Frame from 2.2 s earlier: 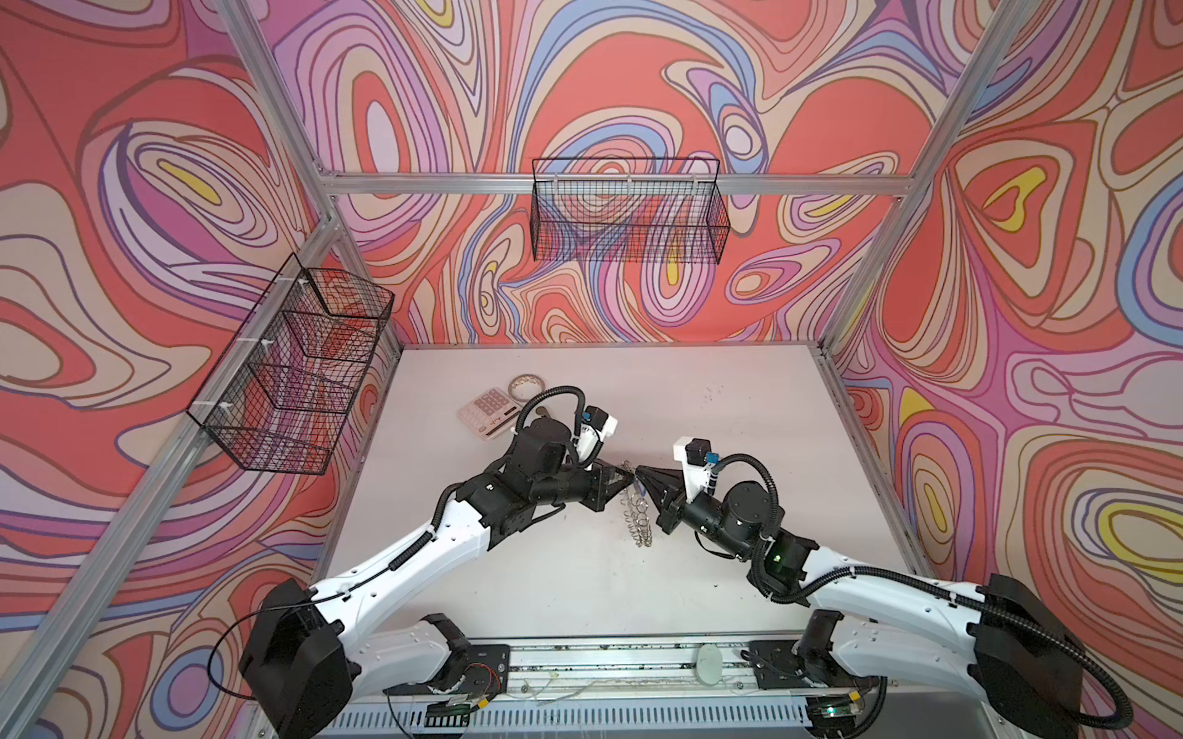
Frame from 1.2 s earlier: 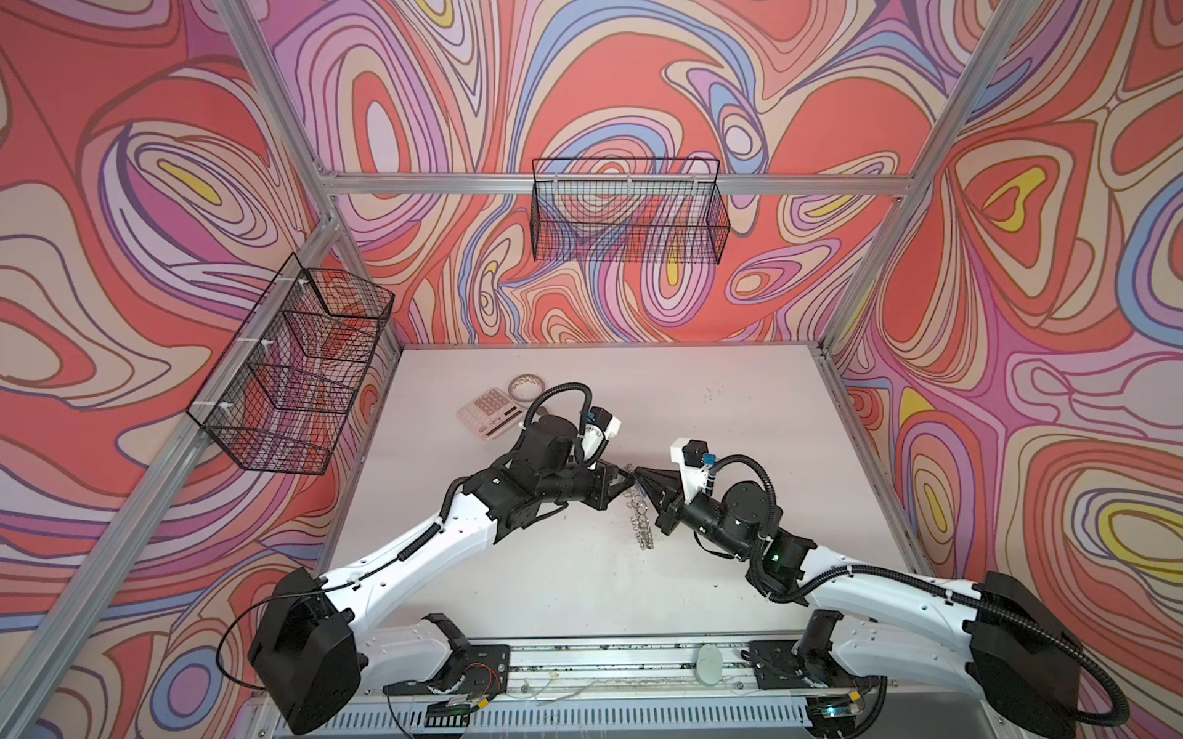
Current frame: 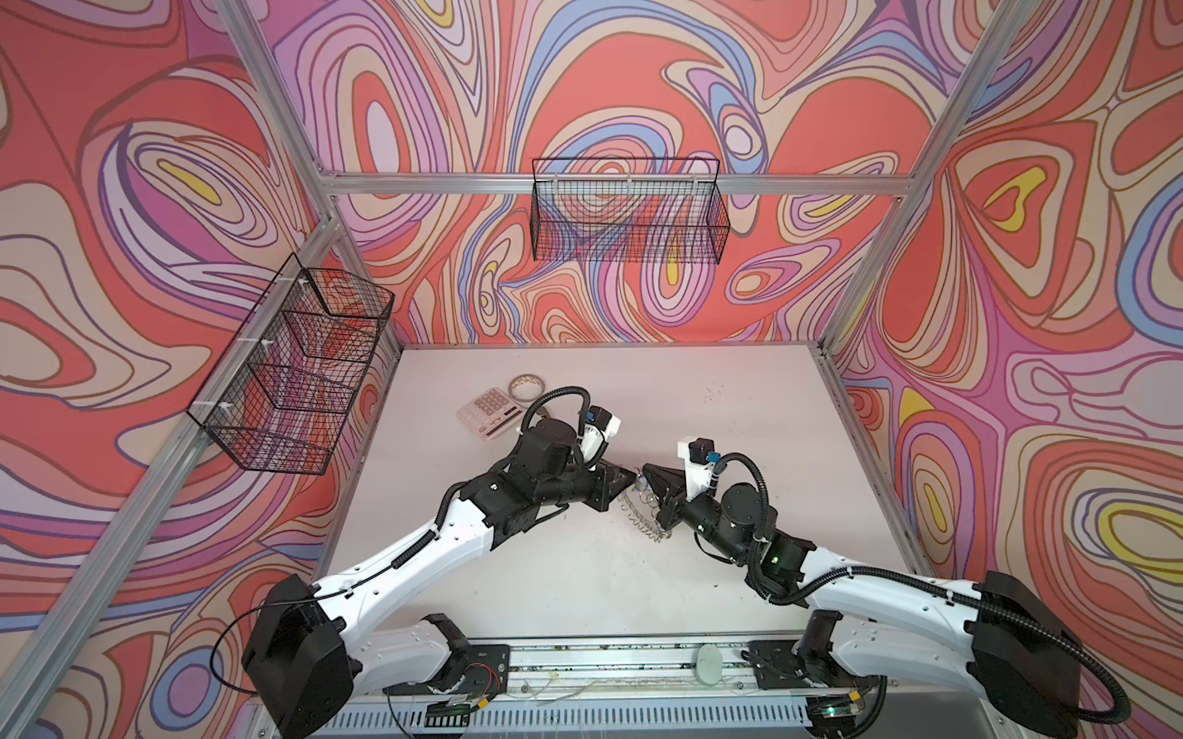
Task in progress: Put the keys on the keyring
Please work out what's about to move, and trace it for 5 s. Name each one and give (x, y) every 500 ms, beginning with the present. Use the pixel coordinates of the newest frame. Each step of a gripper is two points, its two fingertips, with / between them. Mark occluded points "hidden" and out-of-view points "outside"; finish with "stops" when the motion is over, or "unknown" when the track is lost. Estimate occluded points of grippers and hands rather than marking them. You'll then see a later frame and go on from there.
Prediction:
key with blue tag: (645, 482) (646, 483) (643, 484) (643, 485) (644, 486) (650, 486) (659, 489) (676, 482) stops
robot's right gripper: (644, 468)/(644, 468) (649, 467)/(649, 467) (640, 472)/(640, 472) (642, 472)/(642, 472) (644, 474)/(644, 474) (650, 472)/(650, 472) (663, 476)/(663, 476) (678, 470)/(678, 470) stops

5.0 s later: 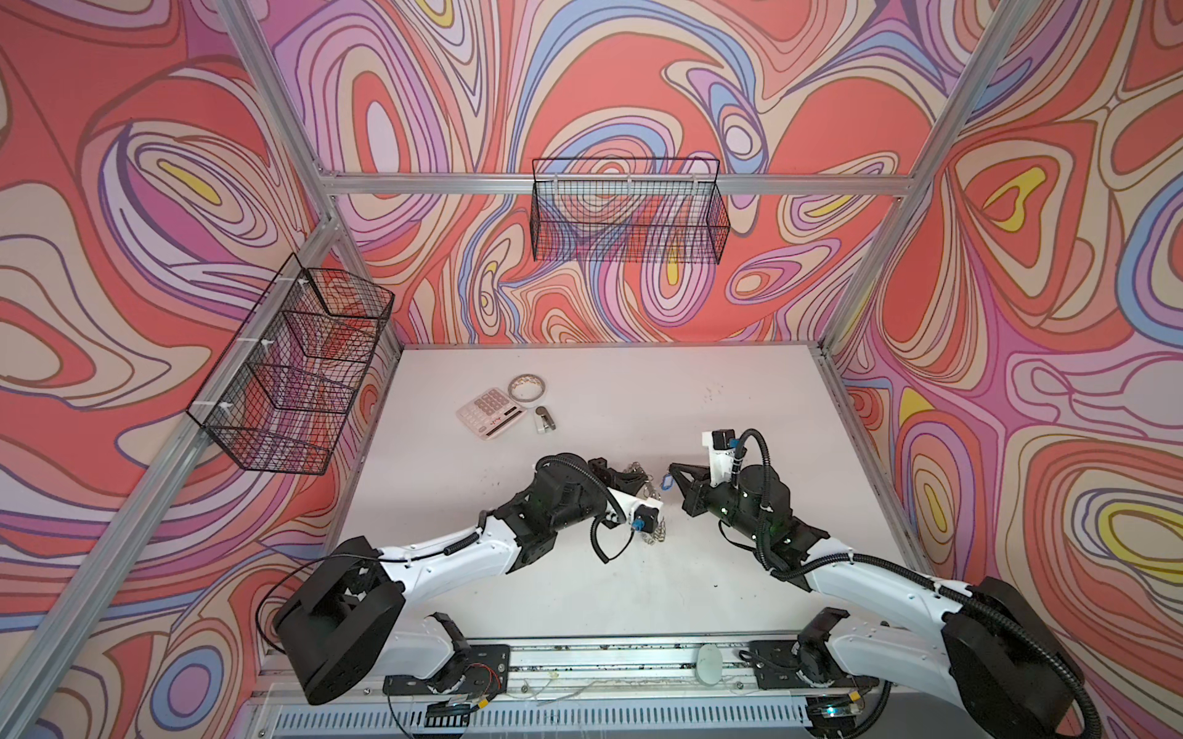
large metal keyring: (643, 503) (645, 488) (653, 477) (601, 467) (604, 482) (611, 490) (628, 509) (634, 493) (635, 480) stops
key with blue tag: (667, 480) (673, 479) (675, 484) (669, 501) (649, 545) (659, 552) stops
robot's left gripper: (646, 477)/(646, 477) (647, 468)/(647, 468) (642, 449)/(642, 449) (590, 435)/(590, 435) (585, 455)/(585, 455) (596, 467)/(596, 467) (615, 481)/(615, 481) (628, 460)/(628, 460) (625, 448)/(625, 448) stops
robot's right gripper: (671, 467)/(671, 467) (675, 466)/(675, 466) (675, 471)/(675, 471) (671, 490)/(671, 490) (655, 531)/(655, 531) (657, 492)/(684, 492) (643, 438)/(658, 424) (631, 457)/(633, 450) (630, 449)/(631, 446) stops

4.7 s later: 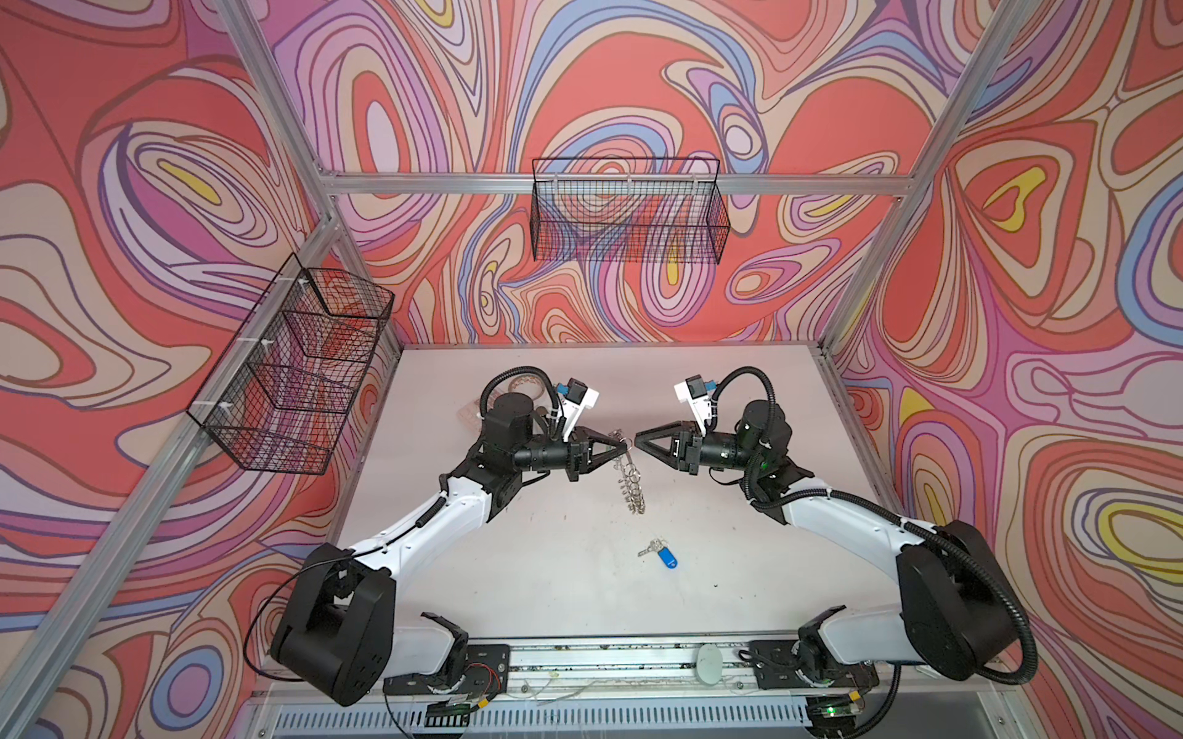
large metal keyring: (628, 475) (628, 481) (628, 484) (627, 477) (621, 479) (623, 479) (622, 477) (622, 477) (625, 477) (603, 508) (603, 508)
robot's left gripper: (625, 448)/(625, 448) (626, 449)/(626, 449) (626, 449)/(626, 449) (624, 449)/(624, 449) (601, 440)/(605, 442) (612, 442)/(615, 443) (617, 446)/(618, 447) (621, 449)/(621, 450) (620, 451)/(620, 451) (619, 451)/(619, 451) (575, 473)/(583, 473)

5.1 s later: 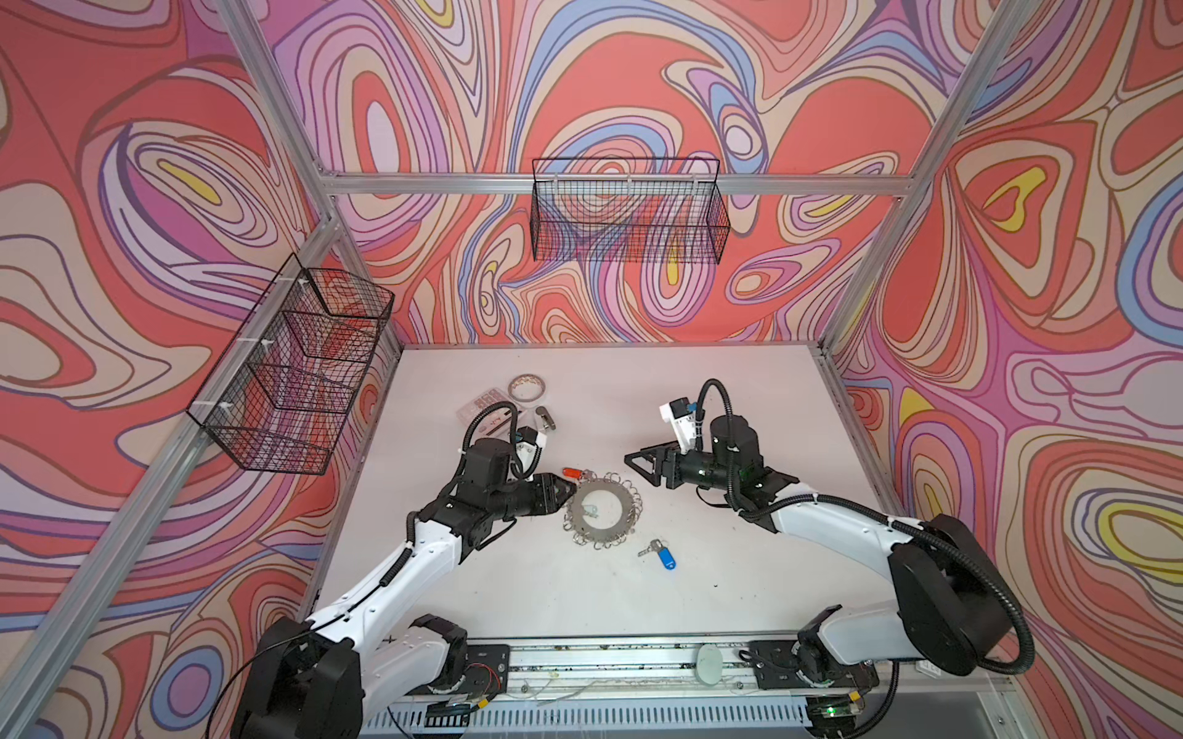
large metal keyring: (603, 508) (603, 508) (602, 508) (601, 508) (601, 508) (601, 508) (601, 508) (601, 506) (599, 484) (604, 482) (611, 469)
robot's left gripper: (566, 489)/(575, 488) (555, 532)/(568, 529) (540, 519)/(574, 512) (537, 518)/(572, 511) (538, 519)/(573, 512) (539, 520)/(573, 513) (538, 518)/(573, 512) (535, 508)/(571, 504) (528, 477)/(567, 481) (542, 443)/(568, 450) (574, 424)/(586, 433)
robot's right gripper: (625, 459)/(640, 453) (609, 524)/(626, 517) (608, 544)/(616, 541) (604, 540)/(608, 539) (606, 537)/(610, 537) (604, 537)/(608, 537) (607, 538)/(610, 537) (610, 535)/(610, 535) (610, 496)/(610, 496) (617, 452)/(617, 452) (626, 428)/(626, 428)

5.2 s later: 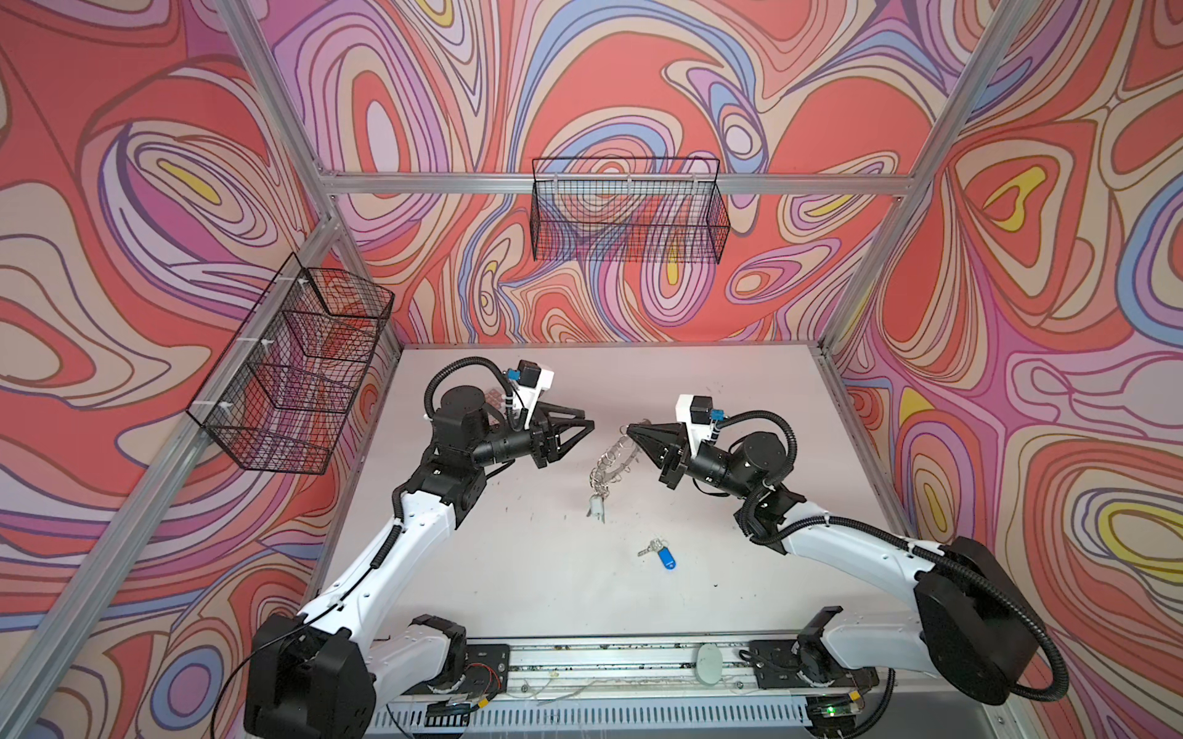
robot's left gripper: (585, 416)/(593, 425) (597, 413)/(600, 422) (608, 426)/(610, 435) (619, 430)/(621, 440) (624, 436)/(624, 436) (621, 435)/(621, 435) (619, 448)/(619, 448) (620, 452)/(620, 452) (611, 458)/(611, 458) (614, 456)/(614, 456) (593, 453)/(593, 453)
robot's right gripper: (628, 429)/(628, 429) (629, 432)/(629, 432) (628, 430)/(628, 430) (628, 431)/(628, 431) (628, 431)/(628, 431) (638, 425)/(640, 412) (650, 417)/(658, 405) (652, 427)/(668, 417) (649, 435)/(672, 426) (654, 452)/(679, 448) (653, 531)/(675, 529)

